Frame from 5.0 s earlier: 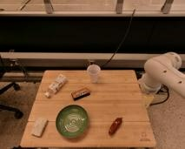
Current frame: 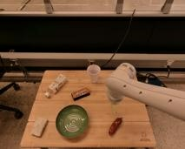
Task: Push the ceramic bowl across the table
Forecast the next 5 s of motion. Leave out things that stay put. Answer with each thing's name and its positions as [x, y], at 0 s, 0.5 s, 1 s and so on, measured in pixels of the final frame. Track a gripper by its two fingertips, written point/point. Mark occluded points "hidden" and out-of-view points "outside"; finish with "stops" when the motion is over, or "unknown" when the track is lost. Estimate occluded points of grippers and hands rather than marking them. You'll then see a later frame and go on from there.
robot's right gripper: [114, 114]/[106, 93] [112, 113]/[104, 92] [111, 113]/[102, 93] [109, 112]/[101, 92] [108, 112]/[99, 92] [106, 111]/[97, 92] [105, 112]/[95, 92] [102, 110]/[95, 96] [98, 108]/[95, 101] [96, 108]/[95, 106] [95, 111]/[94, 109]

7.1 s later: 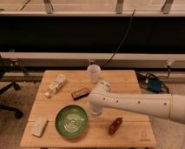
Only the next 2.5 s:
green ceramic bowl: [71, 121] [69, 122] [65, 124] [59, 126] [54, 128] [48, 129]
white rectangular packet: [40, 127] [40, 127] [40, 127] [39, 127] [35, 128] [31, 128]
robot's right gripper: [90, 120]/[89, 118] [89, 120]/[88, 118] [83, 120]/[82, 119] [78, 121]/[77, 120] [73, 124]/[71, 122] [68, 127]/[66, 125]

